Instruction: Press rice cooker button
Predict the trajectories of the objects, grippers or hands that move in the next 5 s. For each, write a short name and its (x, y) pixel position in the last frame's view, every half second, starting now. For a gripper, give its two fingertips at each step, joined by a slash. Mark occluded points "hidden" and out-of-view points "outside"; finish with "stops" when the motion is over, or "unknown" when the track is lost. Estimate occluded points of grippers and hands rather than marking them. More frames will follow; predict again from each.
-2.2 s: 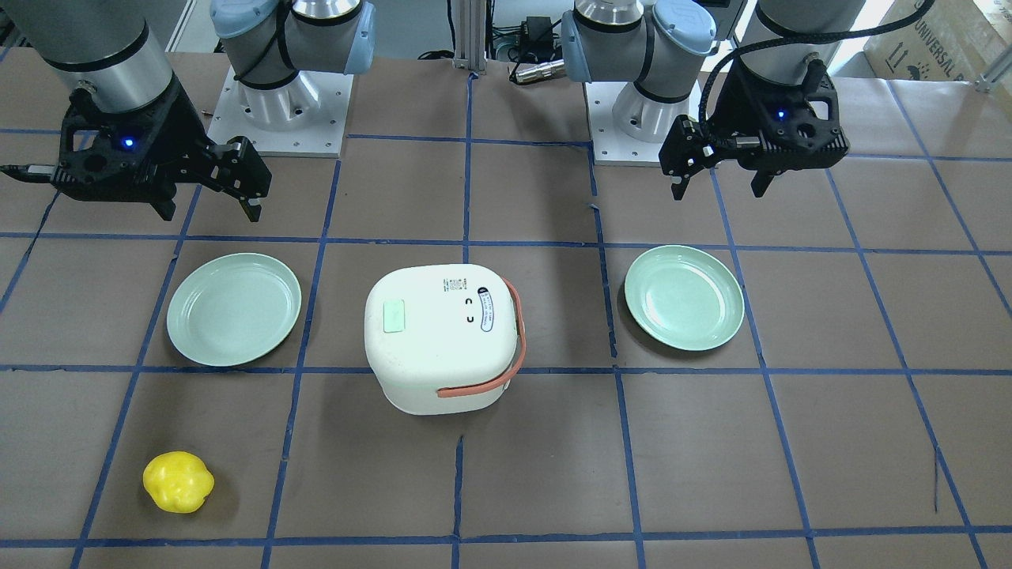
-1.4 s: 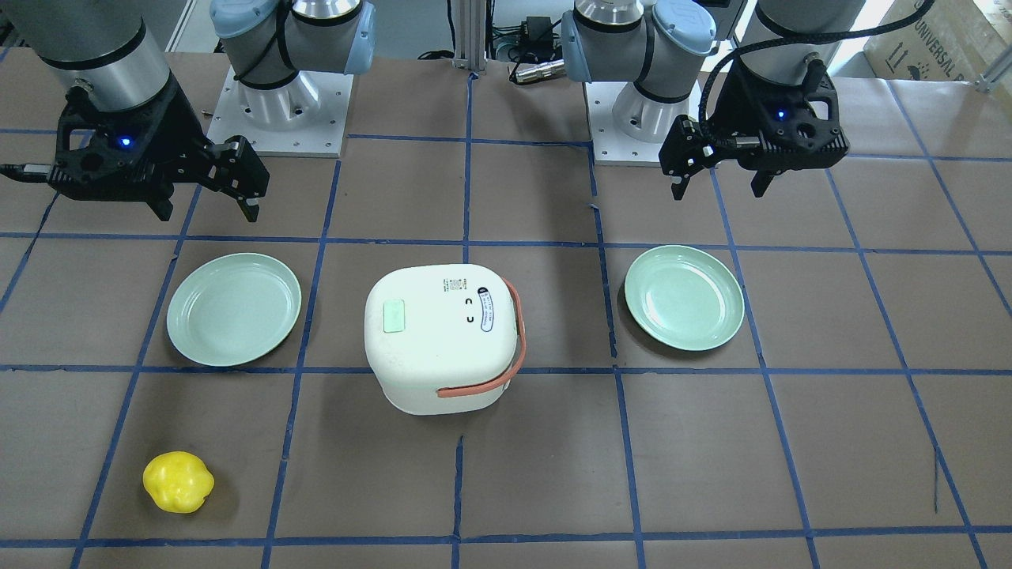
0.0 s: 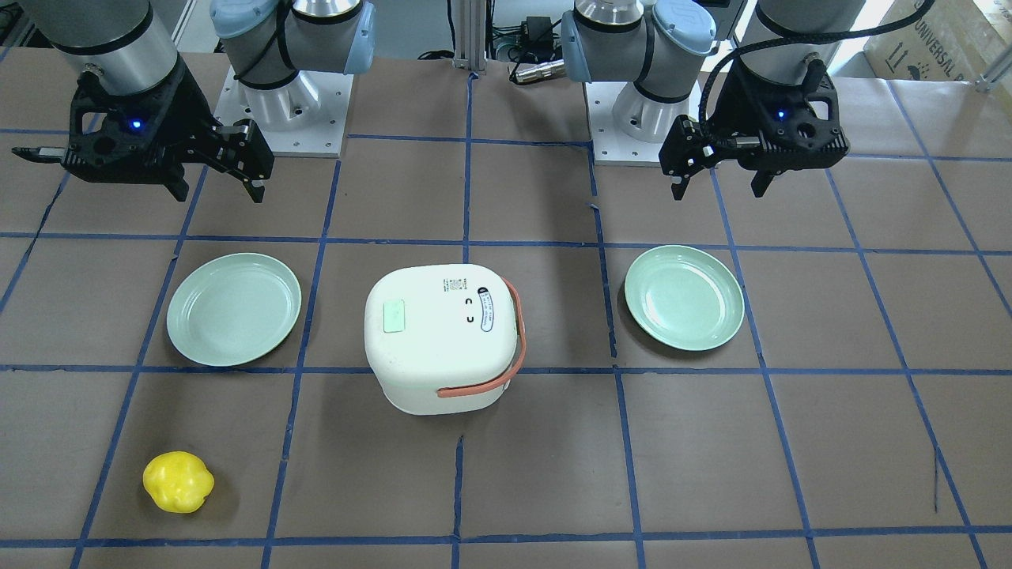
robot's right gripper: (256, 198)/(188, 195) (242, 208)/(223, 207) (311, 223)/(310, 223) (346, 253)/(346, 253) (367, 276)/(366, 276) (375, 287)/(375, 287) (395, 291)/(394, 291) (401, 294)/(400, 294) (396, 297)/(396, 297) (399, 302)/(398, 302) (395, 307)/(394, 307)

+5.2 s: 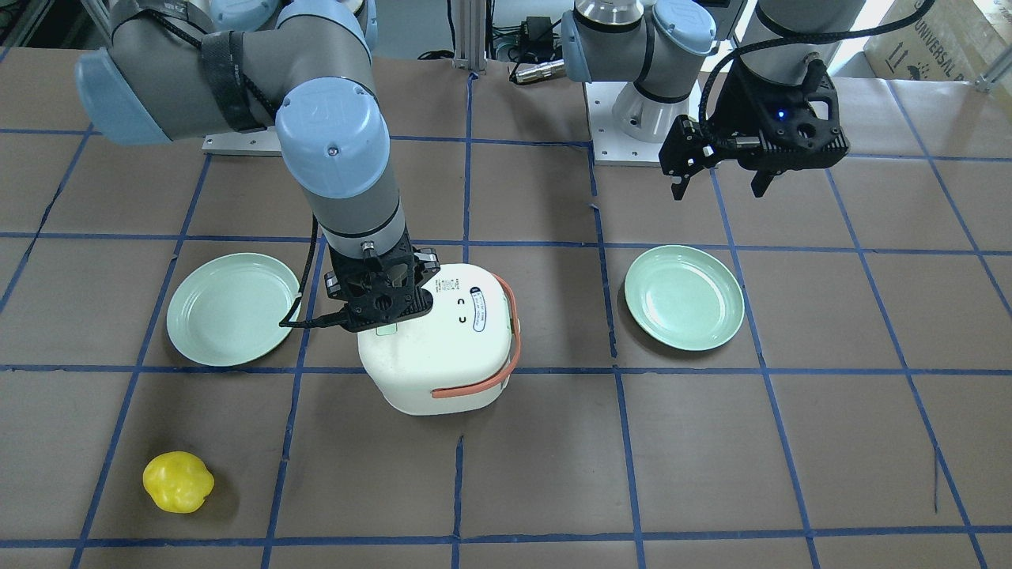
robot's right gripper: (392, 308)/(391, 308) (390, 308)/(389, 308) (389, 307)/(388, 307) (386, 309)/(386, 309) (384, 309)/(384, 309) (383, 308)/(383, 308) (379, 298)/(377, 299) (368, 275)/(327, 282) (302, 273)/(212, 278) (230, 274)/(137, 271) (209, 259)/(116, 255)

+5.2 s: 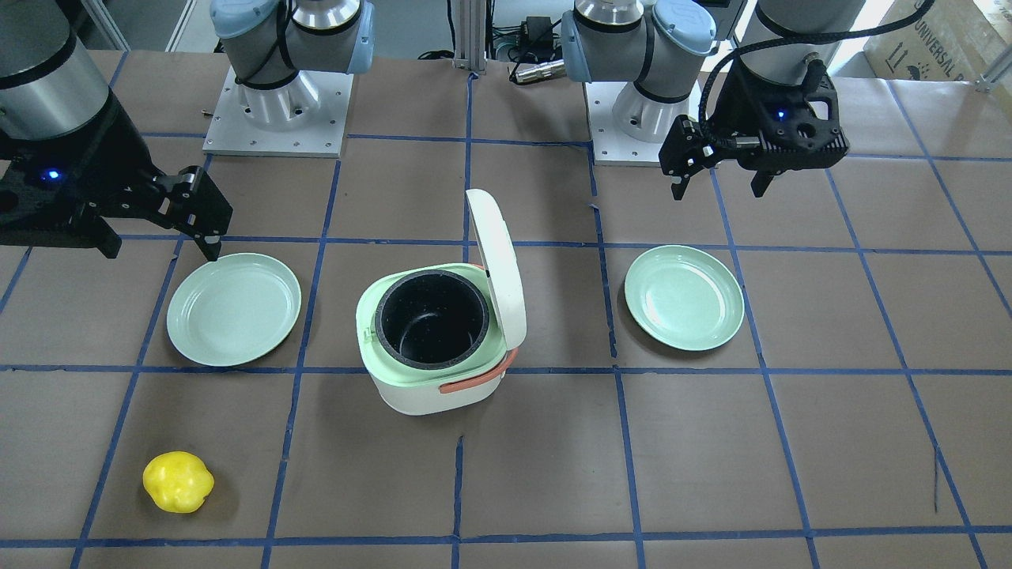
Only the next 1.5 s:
robot's right gripper: (211, 253)/(119, 249) (223, 230)/(132, 227) stops

